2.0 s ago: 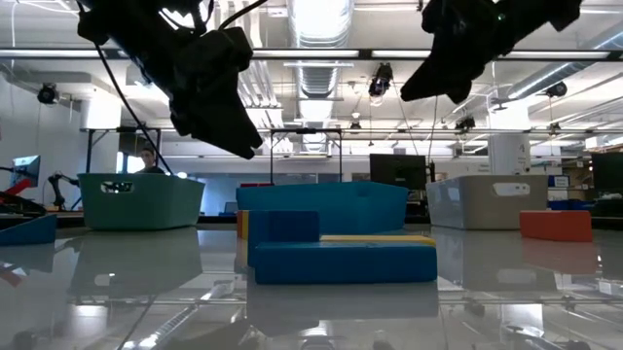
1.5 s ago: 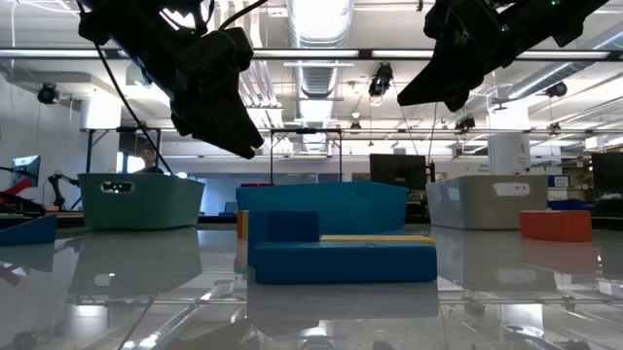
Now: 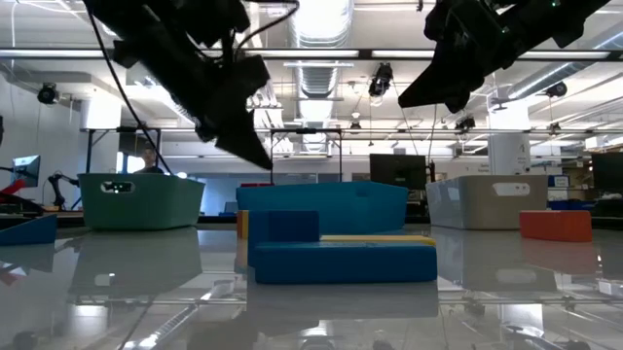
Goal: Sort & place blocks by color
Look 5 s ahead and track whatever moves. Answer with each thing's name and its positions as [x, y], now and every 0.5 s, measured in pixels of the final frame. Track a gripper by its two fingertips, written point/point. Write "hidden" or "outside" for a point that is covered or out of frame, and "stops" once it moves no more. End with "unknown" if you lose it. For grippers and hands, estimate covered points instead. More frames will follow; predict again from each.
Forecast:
small red block: [253, 225] [253, 225] [253, 225] [253, 225] [246, 225] [231, 225] [215, 225] [215, 225] [217, 224] [222, 224] [225, 220]
robot's left gripper: [270, 167]/[270, 167] [265, 190]/[265, 190] [262, 193]/[262, 193] [258, 201]/[258, 201] [253, 207]/[253, 207] [232, 207]/[232, 207] [226, 179]/[226, 179] [218, 188]/[218, 185] [216, 203]/[214, 197] [221, 209]/[223, 207] [227, 216]/[232, 216]

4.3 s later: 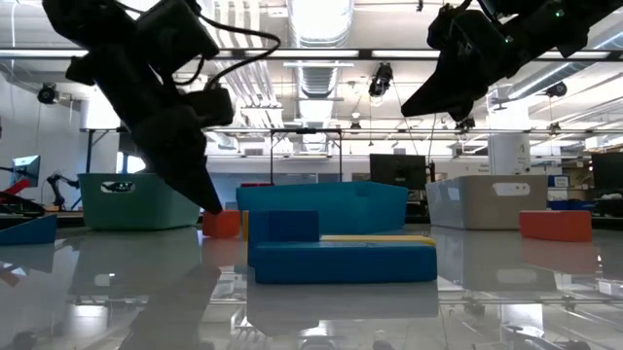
small red block: [221, 224] [224, 225] [227, 213] [231, 202] [226, 189] [189, 166] [167, 153] hidden hidden hidden hidden
robot's left gripper: [218, 212]/[219, 211] [224, 213]/[228, 213] [226, 217]/[231, 219] [224, 221]/[227, 222] [234, 173]/[236, 169] [211, 113]/[216, 112] [154, 169]/[163, 170] [140, 197]/[148, 202] [141, 196]/[152, 203] [155, 180]/[168, 183] [195, 126]/[205, 118]

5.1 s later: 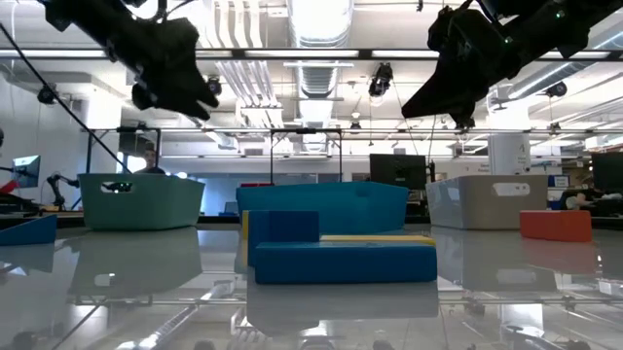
blue triangular block: [29, 231] [29, 231] [29, 231] [29, 231] [29, 231] [29, 231] [154, 145] [251, 102] [292, 127] [315, 162] hidden
robot's left gripper: [208, 115]/[216, 104] [227, 108]/[227, 91] [230, 125]/[230, 110] [36, 195]/[39, 188] [14, 212]/[11, 209] [18, 242]/[9, 246] [101, 212]/[96, 211] [286, 64]/[285, 61] [294, 137]/[293, 138] [314, 176]/[317, 177] [311, 192]/[315, 195]
robot's right gripper: [402, 111]/[402, 113] [399, 106]/[399, 108] [395, 98]/[395, 100] [394, 92]/[394, 94] [394, 92]/[394, 94] [395, 93]/[394, 96] [392, 88]/[392, 91] [390, 88]/[389, 91] [400, 72]/[399, 75] stops

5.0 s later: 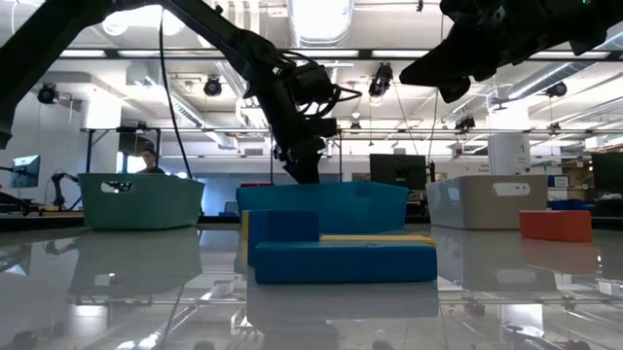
small yellow block: [256, 226] [256, 226] [256, 226] [256, 226] [256, 226] [256, 226] [295, 149] [325, 68] [353, 34] [375, 37] [383, 38]
robot's left gripper: [311, 192]/[315, 195] [314, 149]/[318, 147] [283, 131]/[281, 121] [258, 182]/[259, 177] [259, 214]/[261, 212] [257, 226]/[259, 227] [293, 159]/[294, 158] [331, 48]/[332, 40] [349, 40]/[352, 32] [375, 42]/[381, 34] [377, 44]/[383, 36]
robot's right gripper: [401, 76]/[400, 78] [403, 83]/[402, 86] [398, 106]/[398, 108] [393, 102]/[392, 104] [392, 100]/[391, 102] [391, 100]/[390, 102] [385, 80]/[383, 86] [381, 34]/[373, 54] [380, 26]/[372, 47] stops

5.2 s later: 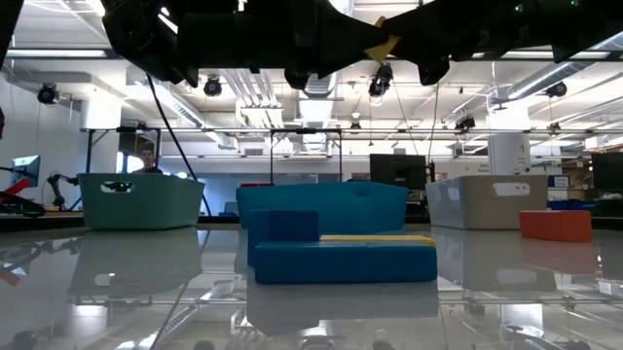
small yellow block: [383, 39] [379, 50] [384, 68] [437, 129] [481, 174] hidden hidden hidden hidden hidden hidden
robot's left gripper: [376, 45]/[382, 36] [374, 58]/[384, 44] [350, 83]/[359, 73] [300, 87]/[308, 86] [296, 81]/[304, 78] [296, 81]/[305, 78] [295, 84]/[304, 80] [292, 92]/[301, 87] [287, 101]/[297, 95] stops
robot's right gripper: [379, 34]/[374, 45] [379, 40]/[375, 51] [382, 60]/[378, 71] [432, 126]/[437, 128] [470, 173]/[481, 172] [467, 201]/[480, 199] [459, 201]/[478, 199] [447, 172]/[465, 175] [436, 106]/[446, 122] [505, 154]/[520, 167] [552, 201]/[573, 206]

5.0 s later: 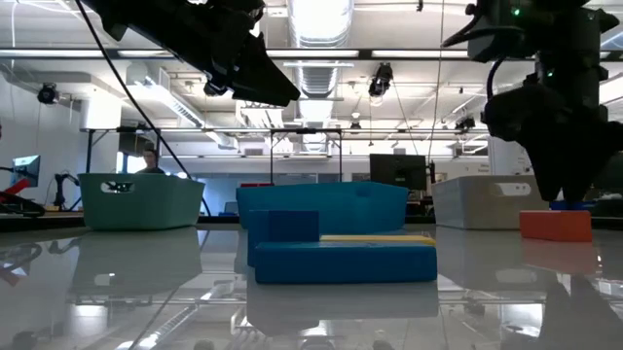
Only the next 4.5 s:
long red block: [556, 226] [555, 226] [518, 202] [356, 36] [313, 20] [314, 25] [315, 29] [301, 46] [263, 82] [234, 110]
robot's left gripper: [287, 101]/[297, 95] [287, 101]/[297, 95] [291, 97]/[300, 88] [312, 44]/[317, 17] [328, 20]/outside [331, 21]/outside [329, 24]/[333, 11] [328, 27]/[333, 15] [312, 50]/[318, 40] [221, 127]/[230, 126]
robot's right gripper: [552, 201]/[573, 206] [551, 235]/[576, 236] [524, 214]/[531, 218] [347, 43]/[342, 56] [300, 28]/[298, 38] [301, 27]/[300, 36] [300, 41]/[301, 52] [300, 40]/[302, 55] [313, 18]/[315, 46] [334, 37]/[338, 58]

